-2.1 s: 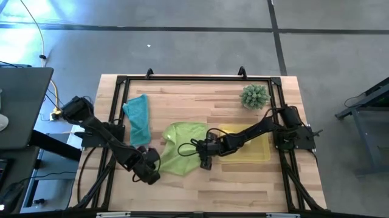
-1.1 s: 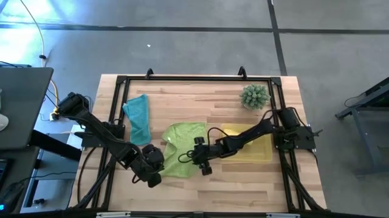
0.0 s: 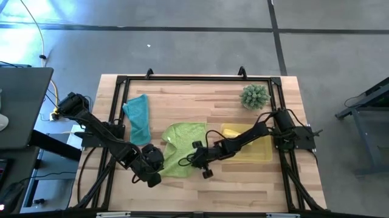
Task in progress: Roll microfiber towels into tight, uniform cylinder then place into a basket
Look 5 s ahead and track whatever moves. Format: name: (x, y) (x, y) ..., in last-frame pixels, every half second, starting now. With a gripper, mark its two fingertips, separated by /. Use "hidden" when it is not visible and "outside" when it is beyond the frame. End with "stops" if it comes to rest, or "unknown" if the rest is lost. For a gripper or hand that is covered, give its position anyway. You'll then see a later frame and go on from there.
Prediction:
green microfiber towel: (182, 150) (182, 150) (184, 154) (188, 158) (189, 159) (189, 159) (189, 159) (189, 159) (189, 159) (189, 158) (187, 153)
robot's left gripper: (163, 167)/(164, 169) (163, 167)/(164, 169) (163, 167)/(164, 169) (162, 164)/(163, 166) (163, 163)/(163, 164) (163, 162)/(164, 164) (163, 162)/(164, 164) (163, 162)/(164, 164) (164, 163)/(164, 165) (168, 170)/(167, 173) (184, 160)/(184, 167)
robot's right gripper: (192, 165)/(191, 162) (193, 163)/(193, 162) (197, 171)/(196, 167) (204, 185)/(202, 181) (212, 189)/(209, 185) (211, 187)/(208, 182) (212, 189)/(208, 183) (210, 191)/(207, 185) (209, 185)/(208, 182) (208, 179)/(208, 179) (199, 162)/(199, 162)

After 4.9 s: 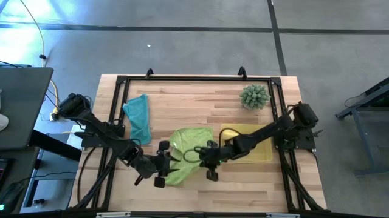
green microfiber towel: (187, 154) (187, 151) (187, 150) (187, 150) (187, 150) (187, 149) (185, 143) (180, 126) (182, 121) (181, 97) (181, 124)
robot's left gripper: (181, 162)/(180, 169) (191, 154)/(192, 161) (186, 171)/(185, 177) (176, 173)/(176, 178) (172, 179)/(172, 181) (171, 180)/(171, 181) (164, 152)/(164, 152) (161, 109)/(161, 109) (157, 107)/(157, 107) (152, 91)/(152, 91) (158, 138)/(158, 138)
robot's right gripper: (200, 166)/(200, 166) (196, 156)/(196, 156) (200, 148)/(200, 148) (203, 143)/(203, 143) (204, 143)/(204, 143) (205, 144)/(205, 144) (203, 135)/(203, 135) (206, 99)/(206, 99) (206, 100)/(206, 100) (205, 84)/(205, 84) (206, 133)/(206, 133)

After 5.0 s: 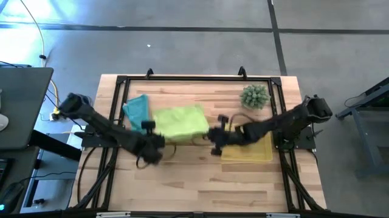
green microfiber towel: (181, 124) (180, 133) (179, 143) (179, 144) (179, 142) (179, 141) (179, 140) (179, 140) (179, 140) (179, 139) (181, 136)
robot's left gripper: (158, 138)/(158, 138) (159, 172)/(159, 172) (158, 152)/(158, 152) (160, 142)/(160, 142) (159, 139)/(159, 139) (155, 137)/(155, 137) (155, 136)/(155, 137) (155, 136)/(155, 137) (157, 135)/(157, 136) (154, 134)/(156, 138) (159, 139)/(161, 143)
robot's right gripper: (206, 133)/(206, 133) (204, 162)/(204, 162) (202, 146)/(202, 146) (202, 135)/(202, 135) (202, 132)/(202, 132) (199, 130)/(199, 130) (198, 130)/(198, 130) (198, 129)/(199, 125) (196, 136)/(197, 131) (197, 137)/(198, 132) (200, 129)/(201, 124)

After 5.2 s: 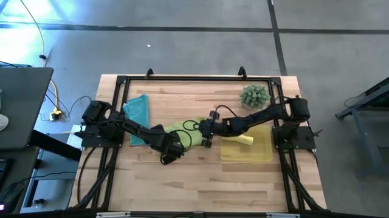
green microfiber towel: (182, 135) (183, 134) (189, 143) (189, 143) (189, 144) (188, 143) (186, 142) (185, 141) stops
robot's left gripper: (165, 141)/(167, 146) (165, 141)/(167, 146) (185, 161)/(187, 166) (177, 152)/(177, 158) (173, 158)/(173, 163) (178, 159)/(178, 164) (179, 156)/(180, 161) (178, 150)/(179, 155) (176, 165)/(175, 170) (173, 159)/(171, 164) (175, 159)/(172, 163)
robot's right gripper: (199, 131)/(200, 126) (200, 140)/(203, 136) (203, 132)/(205, 128) (197, 137)/(200, 133) (199, 133)/(201, 129) (190, 121)/(192, 117) (198, 135)/(200, 131) (189, 125)/(191, 121) (197, 145)/(195, 140) (203, 156)/(201, 151) (204, 158)/(199, 151)

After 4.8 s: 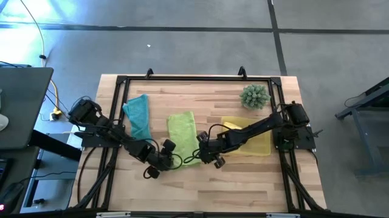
robot's left gripper: (173, 159)/(171, 163) (175, 161)/(173, 166) (176, 166)/(173, 170) (174, 171)/(174, 171) (174, 172)/(174, 172) (173, 169)/(173, 169) (173, 172)/(173, 172) (172, 165)/(172, 165) stops
robot's right gripper: (203, 155)/(200, 150) (203, 160)/(198, 154) (201, 161)/(198, 158) (199, 163)/(199, 162) (196, 166)/(196, 165) (198, 167)/(198, 166) (199, 166)/(199, 166) (199, 163)/(199, 163) (201, 166)/(201, 162) (194, 173)/(193, 170) (196, 167)/(196, 165)

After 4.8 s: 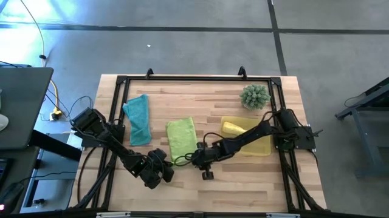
robot's left gripper: (173, 163)/(173, 163) (173, 163)/(173, 163) (173, 163)/(173, 163) (173, 163)/(173, 163) (173, 163)/(173, 163) (173, 163)/(173, 163) (173, 164)/(173, 165) (176, 171)/(175, 177) (179, 164)/(179, 172) (176, 161)/(177, 168) (176, 164)/(176, 164)
robot's right gripper: (196, 168)/(195, 165) (197, 164)/(197, 161) (197, 156)/(197, 153) (204, 151)/(204, 148) (197, 160)/(197, 157) (197, 162)/(196, 155) (199, 161)/(198, 156) stops

